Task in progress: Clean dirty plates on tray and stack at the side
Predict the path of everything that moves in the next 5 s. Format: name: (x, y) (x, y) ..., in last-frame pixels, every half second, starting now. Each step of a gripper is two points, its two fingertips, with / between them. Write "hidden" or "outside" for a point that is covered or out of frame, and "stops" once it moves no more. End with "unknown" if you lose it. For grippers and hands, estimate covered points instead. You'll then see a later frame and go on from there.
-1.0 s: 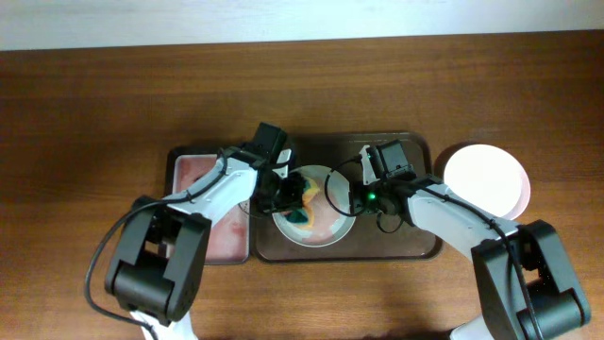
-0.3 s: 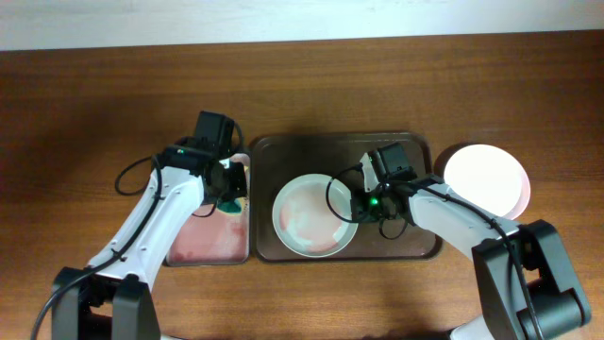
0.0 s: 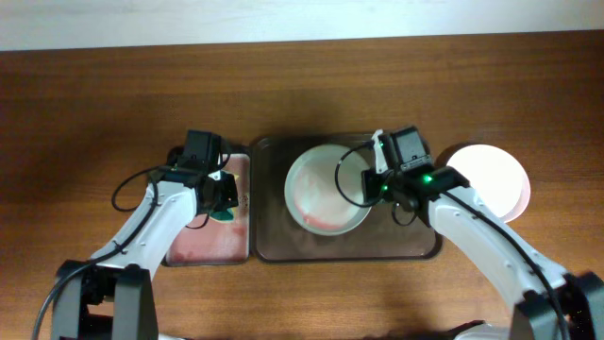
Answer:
pale green-white plate: (328, 189) (357, 166) (367, 157) (367, 157) (367, 157) (367, 157) (364, 156) (354, 144) (402, 144) (466, 167) (487, 183)
green and yellow sponge: (225, 198) (225, 210) (223, 217) (219, 217) (221, 200) (224, 202) stops
robot's left gripper: (219, 196)/(219, 196) (207, 218)/(230, 214) (217, 227)/(217, 226) (203, 210)/(228, 206) (202, 195)/(228, 191) (210, 211)/(223, 209) (199, 216)/(234, 211) (201, 214)/(239, 208) (201, 214)/(239, 208) (201, 214)/(240, 208) (195, 185)/(238, 176)
robot's right gripper: (370, 183)/(370, 183) (398, 155)/(398, 155) (407, 148)/(407, 148) (407, 148)/(407, 148) (407, 148)/(407, 148) (407, 148)/(407, 148) (406, 147)/(406, 147) (377, 140)/(378, 139) (422, 145)/(422, 145) (522, 191)/(522, 191) (415, 160)/(451, 172)

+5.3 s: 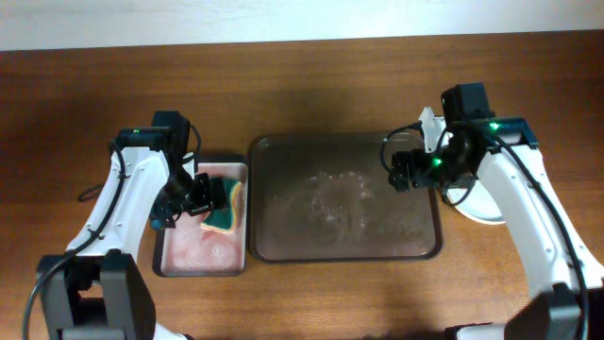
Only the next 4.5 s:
robot's left gripper: (177, 224)/(222, 210) (160, 235)/(211, 225) (156, 237)/(208, 228) (156, 238)/(208, 229) (156, 238)/(208, 229) (156, 238)/(208, 229) (155, 239)/(206, 231) (164, 214)/(216, 219) stops
robot's right gripper: (391, 180)/(434, 178) (415, 218)/(465, 208) (414, 219)/(464, 210) (429, 210)/(485, 200) (418, 208)/(468, 201) stops

